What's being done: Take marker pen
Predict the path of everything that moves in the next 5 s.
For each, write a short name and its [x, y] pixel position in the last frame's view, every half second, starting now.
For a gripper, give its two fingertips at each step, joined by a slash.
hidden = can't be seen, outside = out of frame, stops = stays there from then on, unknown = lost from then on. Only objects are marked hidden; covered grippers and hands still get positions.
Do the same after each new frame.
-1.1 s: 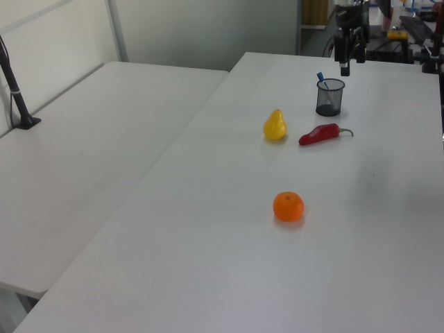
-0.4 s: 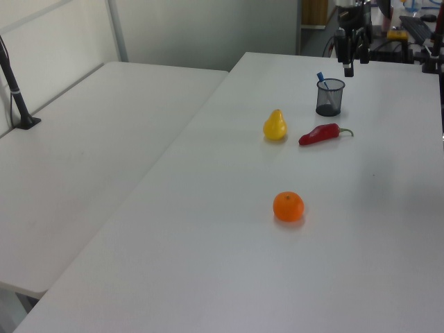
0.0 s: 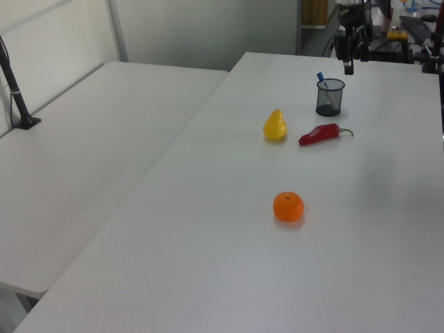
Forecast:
blue and white marker pen: [327, 92] [327, 92] [327, 92] [327, 92] [327, 92] [327, 92] [326, 84] [324, 62] [323, 51] [328, 70] [324, 106]
gripper: [363, 62]/[349, 74] [354, 45]/[337, 54] [348, 41]/[328, 49] [341, 51]/[322, 61] [325, 68]/[309, 77] [318, 76]/[313, 78] [316, 74]/[312, 75] [314, 38]/[311, 40] [314, 28]/[311, 29] [312, 53]/[309, 54] [302, 92]/[299, 94]

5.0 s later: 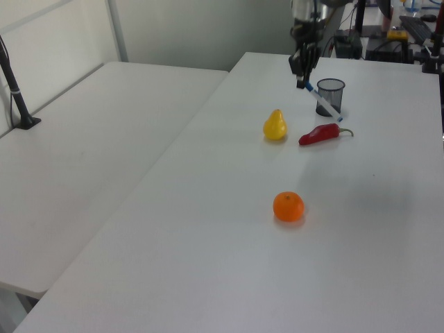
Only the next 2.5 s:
blue and white marker pen: [324, 102] [323, 140] [324, 166] [321, 172] stops
gripper: [303, 87]/[300, 89] [299, 129]/[297, 131] [299, 158]/[297, 162] [298, 158]/[292, 167] [296, 136]/[284, 152] [309, 98]/[295, 112]

